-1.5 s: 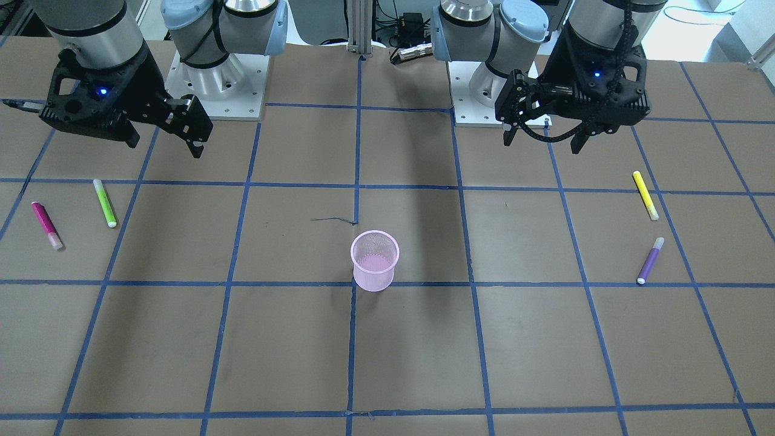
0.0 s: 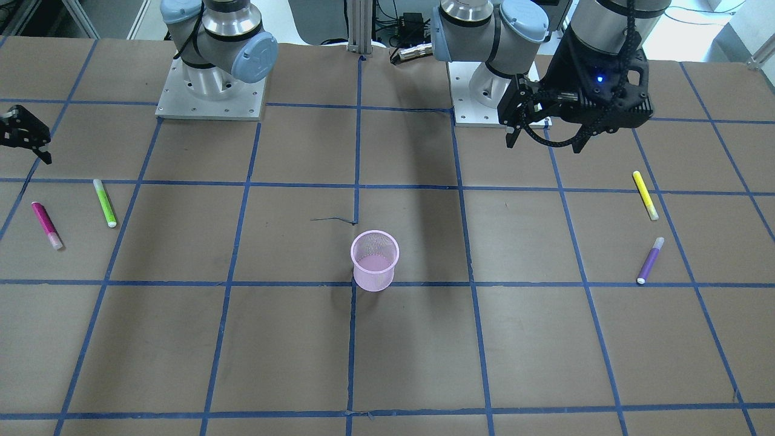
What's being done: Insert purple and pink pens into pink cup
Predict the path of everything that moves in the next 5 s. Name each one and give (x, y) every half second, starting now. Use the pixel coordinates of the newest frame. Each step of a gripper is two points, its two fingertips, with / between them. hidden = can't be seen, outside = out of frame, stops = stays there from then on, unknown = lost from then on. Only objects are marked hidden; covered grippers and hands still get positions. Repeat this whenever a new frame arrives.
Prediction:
pink pen: (47, 225) (47, 225) (47, 225) (47, 225) (47, 225) (46, 223) (45, 221) (17, 230) (73, 247) (150, 264) (226, 270)
robot's left gripper: (573, 150)/(513, 145) (604, 169)/(546, 162) (629, 196)/(575, 184) (678, 233)/(627, 217) (704, 272)/(657, 251) (693, 285)/(651, 262) (684, 286)/(644, 263) (679, 288)/(640, 264) (679, 289)/(639, 265) (677, 289)/(637, 266) (667, 289)/(630, 266)
robot's right gripper: (47, 161)/outside (33, 156)/outside (26, 180)/outside (41, 189)/(5, 219) (50, 196)/(17, 224) (50, 201)/(25, 222) (35, 206)/(29, 212) (3, 214)/outside (26, 240)/(17, 247) (108, 256)/(98, 264) (194, 243)/(187, 250)

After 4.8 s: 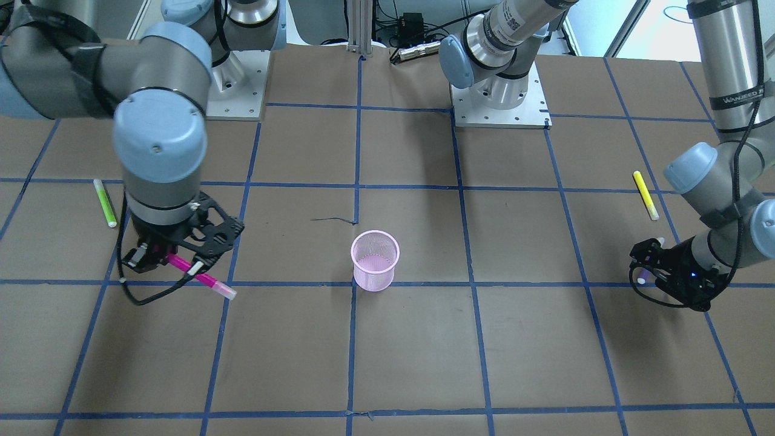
pink pen: (201, 276) (278, 258) (330, 246) (353, 241) (363, 238) (369, 249) (370, 261) stops
purple pen: (650, 260) (650, 260) (650, 260) (654, 261) (660, 262) (665, 262) (657, 261) (609, 256) (515, 245) (448, 241) (418, 245)
robot's left gripper: (670, 290)/(633, 266) (663, 289)/(629, 267) (657, 287)/(629, 269) (648, 283)/(635, 275) (651, 282)/(644, 278) (661, 285)/(653, 280) (660, 278)/(651, 273) (608, 279)/(598, 274) (501, 256)/(492, 250) (424, 257)/(416, 251) (388, 255)/(380, 250)
robot's right gripper: (168, 252)/(160, 259) (244, 229)/(239, 237) (293, 218)/(290, 226) (318, 218)/(317, 225) (330, 214)/(329, 221) (334, 216)/(333, 226) (327, 214)/(316, 249) (230, 223)/(176, 256) (167, 205)/(97, 217) (189, 205)/(124, 202) (209, 211)/(147, 203)

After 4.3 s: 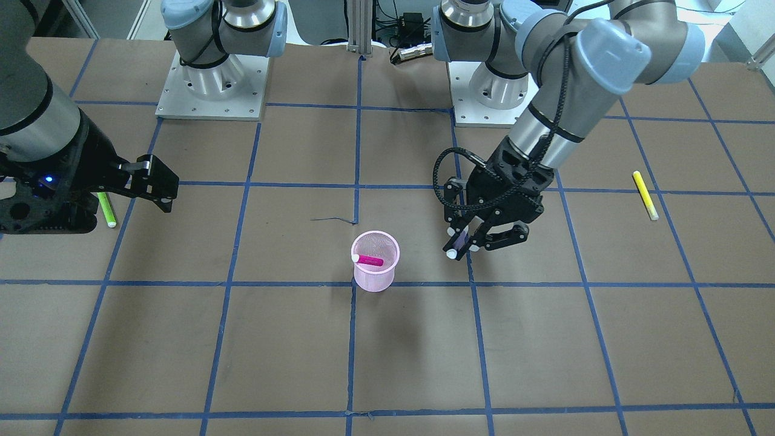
purple pen: (461, 239) (431, 243) (401, 248) (378, 252) (381, 253) (382, 255) (378, 260) stops
robot's left gripper: (455, 255)/(447, 249) (397, 252)/(388, 247) (383, 265)/(374, 259) (369, 273)/(361, 268) (374, 272)/(365, 268) (383, 275)/(364, 264) (400, 278)/(357, 255) (425, 283)/(376, 262) (515, 256)/(457, 243) (572, 188)/(511, 180) (564, 165)/(504, 155)
robot's right gripper: (169, 206)/(101, 207) (211, 211)/(149, 203) (205, 207)/(143, 198) (202, 196)/(140, 185) (200, 182)/(140, 170) stops

